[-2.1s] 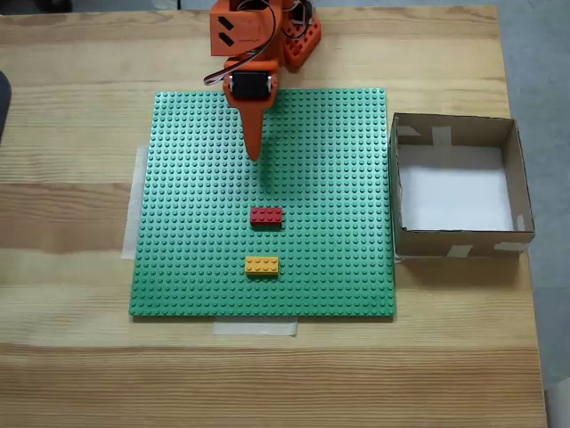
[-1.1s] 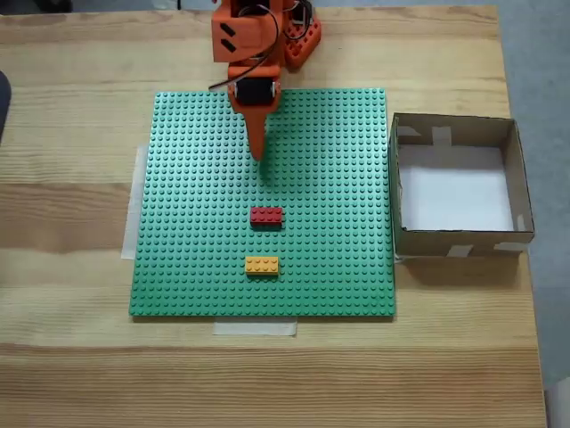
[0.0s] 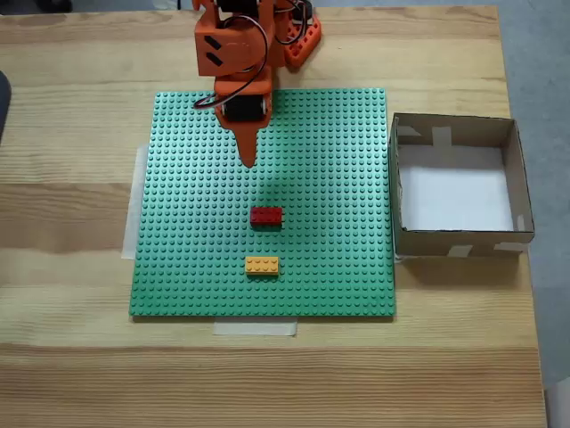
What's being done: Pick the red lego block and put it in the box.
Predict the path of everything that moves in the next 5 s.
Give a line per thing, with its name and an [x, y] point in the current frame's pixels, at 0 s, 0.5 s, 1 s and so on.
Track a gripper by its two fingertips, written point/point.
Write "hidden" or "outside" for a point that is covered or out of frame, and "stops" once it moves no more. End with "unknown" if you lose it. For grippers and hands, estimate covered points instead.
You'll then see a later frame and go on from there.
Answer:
gripper: [250, 171]/[250, 171] [251, 180]/[251, 180] [255, 193]/[255, 193] [259, 204]/[259, 204] [266, 203]/[266, 218] [268, 200]/[265, 235] [271, 204]/[269, 239] [269, 210]/[266, 239] [269, 214]/[267, 235] [267, 214]/[266, 228] [265, 214]/[264, 224]

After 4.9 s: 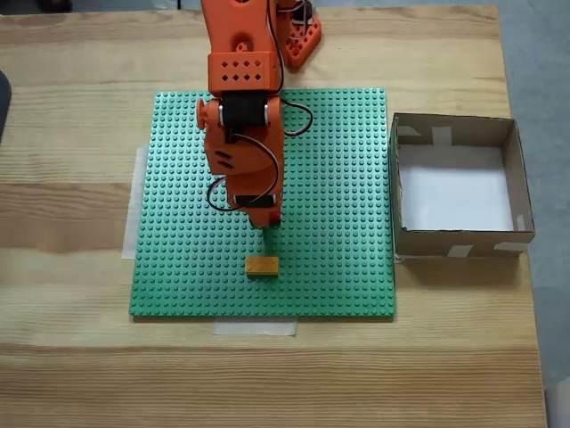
red lego block: [265, 215] [263, 204] [285, 176] [353, 138] [405, 113] [426, 119] [448, 130] [459, 144] [468, 161] [467, 179] [465, 190]
gripper: [265, 215]/[264, 226] [263, 206]/[262, 215] [285, 177]/[284, 185] [342, 138]/[344, 145] [410, 113]/[416, 117] [422, 121]/[429, 126] [446, 131]/[455, 136] [458, 145]/[467, 151] [467, 162]/[476, 169] [471, 183]/[480, 189] [467, 194]/[476, 200]

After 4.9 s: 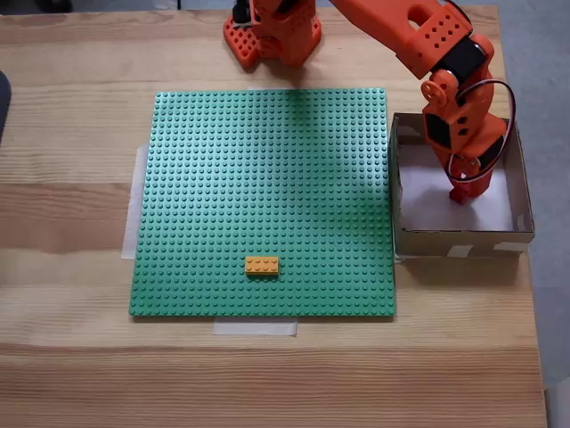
gripper: [465, 193]/[474, 199] [467, 197]/[477, 202] [461, 194]/[472, 202] [462, 192]/[477, 201] [487, 173]/[492, 175] [449, 163]/[450, 163] [332, 145]/[332, 145] [229, 122]/[229, 122] [237, 123]/[237, 123] [247, 149]/[247, 149] [248, 173]/[248, 173]

